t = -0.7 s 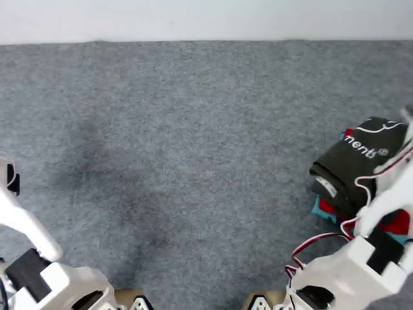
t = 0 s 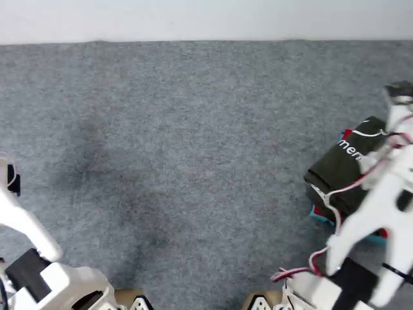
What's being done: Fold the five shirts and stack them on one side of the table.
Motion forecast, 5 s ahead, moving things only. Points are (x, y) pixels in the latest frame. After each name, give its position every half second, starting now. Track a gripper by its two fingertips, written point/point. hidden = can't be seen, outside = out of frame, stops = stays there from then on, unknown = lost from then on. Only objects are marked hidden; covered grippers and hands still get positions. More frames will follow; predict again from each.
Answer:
left gripper: outside outside outside (106, 157)/(101, 159) (127, 185)/(122, 186) (137, 200)/(132, 200) (137, 208)/(132, 208) (127, 211)/(122, 211) (121, 211)/(116, 211) stops
right gripper: (390, 159)/(376, 159) (365, 162)/(351, 164) (341, 166)/(327, 168) (316, 169)/(302, 173) (289, 189)/(279, 189) (273, 204)/(264, 204) (268, 221)/(261, 222) (268, 229)/(262, 230) stops

